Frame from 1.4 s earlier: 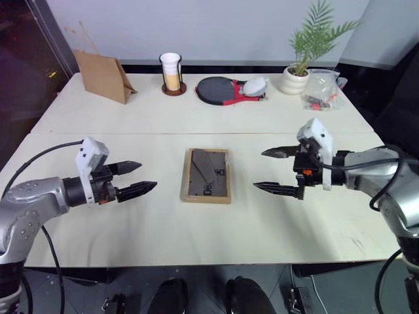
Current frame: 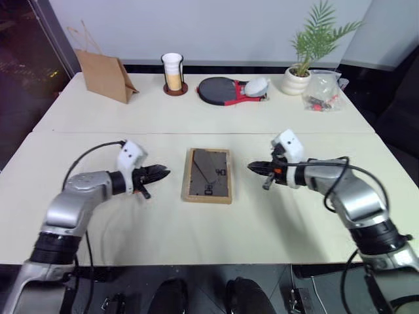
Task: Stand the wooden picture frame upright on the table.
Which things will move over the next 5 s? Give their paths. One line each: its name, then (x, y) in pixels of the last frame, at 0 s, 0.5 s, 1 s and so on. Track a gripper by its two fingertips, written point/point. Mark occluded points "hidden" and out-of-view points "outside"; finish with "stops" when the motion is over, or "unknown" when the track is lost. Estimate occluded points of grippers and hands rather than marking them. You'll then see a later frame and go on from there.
wooden picture frame: (207, 176) (205, 179) (199, 187) (196, 191) (194, 191) (190, 192) (190, 186) (192, 176) (194, 165) (197, 153) (195, 151)
left gripper: (167, 167)/(170, 171) (179, 179)/(179, 181) (177, 191)/(177, 193) (173, 192)/(174, 193) (177, 193)/(173, 196) (182, 195)/(177, 198) (184, 191)/(179, 195) (187, 183)/(183, 187) (189, 173)/(185, 178) (191, 163)/(187, 169) (190, 161)/(186, 167)
right gripper: (248, 165)/(247, 167) (233, 174)/(232, 176) (224, 184)/(224, 187) (229, 192)/(228, 194) (226, 198)/(225, 200) (212, 204)/(211, 206) (223, 183)/(222, 185) (213, 143)/(204, 164) (199, 142)/(187, 167) (198, 141)/(187, 168) (222, 135)/(212, 163)

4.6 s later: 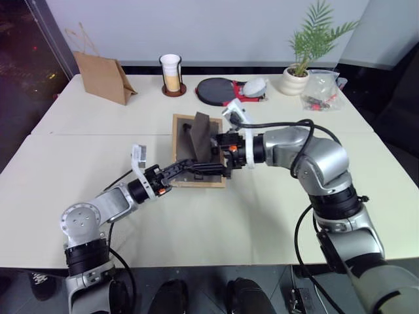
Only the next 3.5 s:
wooden picture frame: (198, 150) (194, 152) (197, 149) (197, 151) (195, 155) (202, 156) (203, 162) (203, 162)
left gripper: (192, 161)/(187, 167) (190, 162)/(185, 167) (192, 159)/(187, 165) (192, 160)/(188, 166) (183, 164)/(181, 169) (113, 155)/(127, 162) (145, 167)/(160, 183) (150, 171)/(164, 188)
right gripper: (199, 141)/(187, 168) (228, 133)/(218, 162) (239, 114)/(238, 144) (206, 124)/(213, 145) (201, 132)/(208, 144) (211, 156)/(208, 169) (214, 175)/(209, 186) (228, 171)/(227, 189)

